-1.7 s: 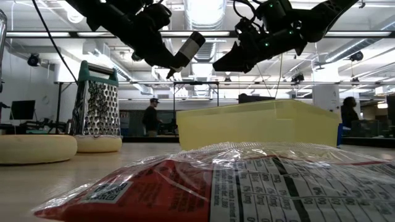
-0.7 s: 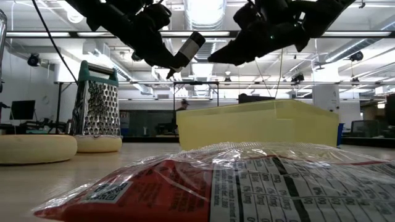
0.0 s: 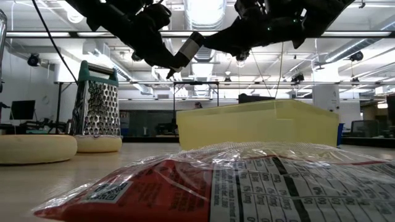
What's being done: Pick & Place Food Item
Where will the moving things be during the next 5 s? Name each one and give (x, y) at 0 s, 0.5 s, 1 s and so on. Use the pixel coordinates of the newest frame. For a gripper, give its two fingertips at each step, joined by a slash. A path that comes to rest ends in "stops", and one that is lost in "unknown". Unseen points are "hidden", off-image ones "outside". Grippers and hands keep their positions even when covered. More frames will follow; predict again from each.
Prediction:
small dark bottle with white label: (188, 52) (187, 54) (185, 55) (185, 55) (186, 55) (186, 55) (208, 58) (236, 62) (264, 66) (294, 82) (312, 93)
robot's left gripper: (181, 69)/(180, 67) (181, 68)/(180, 66) (179, 72)/(178, 70) (179, 72)/(178, 70) (180, 71)/(179, 70) (180, 73)/(181, 67) (180, 73)/(180, 66) (176, 76)/(176, 70) (168, 72)/(174, 72) stops
robot's right gripper: (205, 41)/(204, 46) (185, 44)/(186, 47) (178, 45)/(179, 48) (178, 45)/(178, 47) (178, 45)/(178, 47) (178, 45)/(179, 47) (178, 45)/(178, 47) (198, 67)/(200, 68) (250, 62)/(255, 64) (288, 87)/(295, 87) (302, 97)/(310, 97)

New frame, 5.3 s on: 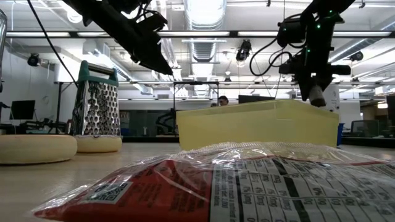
robot's left gripper: (168, 73)/(172, 74) (168, 74)/(172, 74) (167, 74)/(172, 74) (167, 74)/(172, 74) (167, 74)/(171, 76) (161, 79)/(164, 83) (157, 77)/(162, 81) (154, 79)/(160, 82) (158, 74)/(162, 74) (151, 73)/(154, 72) (146, 84)/(148, 78)
robot's right gripper: (305, 101)/(314, 100) (306, 104)/(319, 103) (305, 103)/(320, 102) (289, 89)/(301, 90) (242, 67)/(247, 74) (233, 75)/(233, 78) (234, 80)/(234, 82) (227, 76)/(228, 78) (213, 92)/(214, 94) (229, 75)/(223, 84) (243, 23)/(231, 44)

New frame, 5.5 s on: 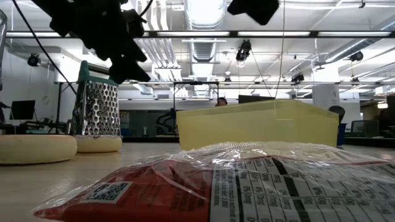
red plastic food bag: (231, 187) (231, 187) (231, 187) (231, 187) (231, 187) (231, 187) (231, 187) (231, 187) (223, 183) (217, 182) (211, 181)
robot's left gripper: (150, 80)/(146, 60) (161, 28)/outside (162, 24)/outside (156, 21)/outside (151, 52)/(137, 7) (168, 63)/(151, 15) (177, 89)/(161, 43) (178, 86)/(163, 39) (177, 88)/(162, 42) (178, 88)/(164, 43) (160, 110)/(152, 67)
robot's right gripper: outside/(231, 12) outside/(254, 2) outside/(235, 3) outside outside/(287, 42) (351, 9)/(327, 60) outside outside/(378, 128) outside/(391, 147) outside outside

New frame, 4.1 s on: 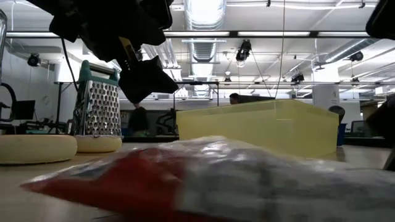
red plastic food bag: (221, 183) (215, 182) (212, 180) (214, 179) (214, 179) (212, 179) (204, 174) (194, 168) (194, 170) (192, 168) (168, 147)
robot's left gripper: (177, 88)/(162, 42) (177, 89)/(163, 44) (157, 114)/(152, 71) (155, 139)/(153, 97) (152, 165)/(155, 118) (170, 175)/(172, 115) (163, 176)/(158, 110) (159, 155)/(157, 137) (155, 147)/(155, 143) (155, 146)/(154, 143) (165, 134)/(164, 130)
robot's right gripper: outside/(393, 184) outside outside outside/(391, 204) outside/(391, 204) outside/(390, 204) outside/(389, 204) outside/(389, 204) outside/(389, 204) outside outside

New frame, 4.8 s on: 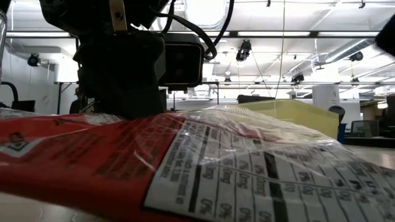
red plastic food bag: (188, 165) (137, 119) (85, 72) (34, 26) (21, 47) (8, 69) hidden hidden hidden hidden hidden
plain bagel: hidden hidden hidden (36, 149) (36, 149) (36, 149) (36, 149) (36, 149) (39, 149) (44, 149) (48, 149)
clear plastic container: (1, 68) (1, 68) (1, 68) (1, 68) (1, 67) (0, 65) hidden hidden hidden (7, 86) (10, 87)
robot's left gripper: (156, 146)/(156, 143) (189, 54)/(189, 51) outside outside outside outside outside outside outside outside outside

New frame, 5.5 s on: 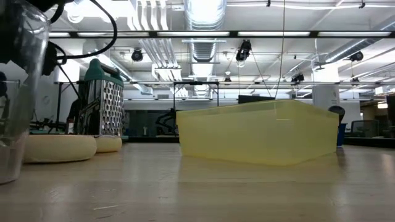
plain bagel: (57, 149) (64, 149) stops
clear plastic container: (15, 90) (22, 93) (11, 86) (8, 84) (6, 81) stops
robot's left gripper: outside outside outside outside outside (44, 28)/outside (120, 29)/(120, 11) (125, 44)/(128, 31) (127, 55)/(133, 45) (112, 85)/(122, 77) (111, 117)/(120, 113)

